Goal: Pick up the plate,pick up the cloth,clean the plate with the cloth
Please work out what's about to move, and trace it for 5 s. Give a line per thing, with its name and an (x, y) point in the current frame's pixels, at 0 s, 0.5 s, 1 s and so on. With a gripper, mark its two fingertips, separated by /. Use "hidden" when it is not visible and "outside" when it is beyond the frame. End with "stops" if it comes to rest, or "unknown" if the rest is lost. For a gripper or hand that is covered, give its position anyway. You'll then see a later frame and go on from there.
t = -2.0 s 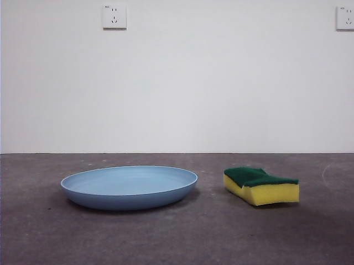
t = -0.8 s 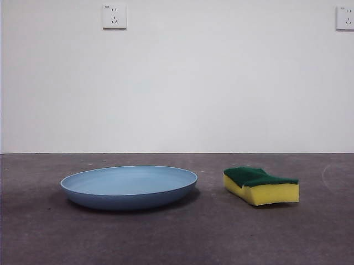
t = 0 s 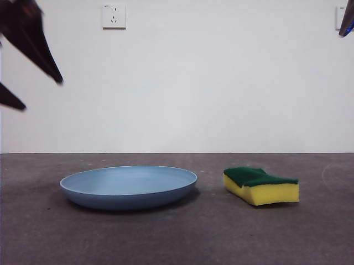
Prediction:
blue plate: (129, 187) (129, 187) (129, 187) (129, 187) (124, 164) (107, 88) (88, 62) (102, 97) (174, 134) (183, 133) (202, 129)
yellow and green sponge: (261, 186) (261, 186) (261, 186) (261, 186) (261, 186) (261, 186) (259, 183) (239, 161) (178, 113) (241, 145) (177, 116)
left gripper: (24, 108)/(61, 83) (48, 160)/(85, 146) (61, 185)/(95, 175) (71, 185)/(90, 182) (72, 154)/(77, 154) (55, 78)/(59, 77) (34, 51)/(38, 50) (50, 80)/(54, 79) (115, 119)/(119, 118) (126, 112)/(130, 110) (137, 112)/(141, 111)
right gripper: (341, 36)/(353, 55) (341, 36)/(353, 55) (341, 36)/(353, 55) (336, 34)/(353, 53) (310, 41)/(342, 59) (263, 103)/(298, 112) (242, 175)/(266, 172) (236, 154)/(241, 153) (176, 105)/(181, 105) (234, 141)/(240, 140) (167, 114)/(173, 114)

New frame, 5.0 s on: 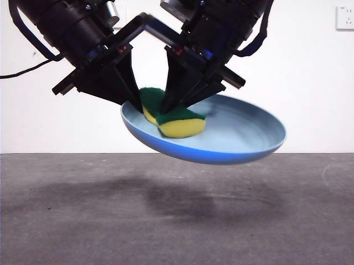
blue plate: (203, 129) (183, 137) (162, 159) (136, 180) stops
yellow and green sponge: (171, 114) (230, 122) (205, 62) (257, 22) (243, 137) (246, 184) stops
left gripper: (137, 112)/(142, 111) (126, 116)/(130, 115) (100, 143)/(108, 143) (69, 184)/(88, 186) (57, 50)/(92, 43) (29, 15)/(60, 0) (30, 14)/(60, 1) outside (33, 17)/(34, 13) (25, 36)/(27, 31) (24, 44)/(27, 39)
right gripper: (162, 113)/(168, 112) (226, 118)/(233, 117) (204, 60)/(209, 60) (255, 16)/(262, 16) (241, 132)/(246, 131) (229, 175)/(257, 173) (230, 132)/(275, 136) outside (316, 0)/(319, 1) (329, 22)/(332, 28) (330, 23)/(333, 29)

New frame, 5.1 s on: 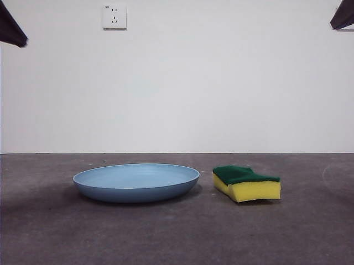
right gripper: (331, 24)/(334, 29) (331, 24)/(334, 29) (331, 24)/(334, 29) (331, 24)/(334, 29) (331, 24)/(334, 29) (334, 21)/(337, 26) (350, 6)/(352, 10) outside outside outside outside

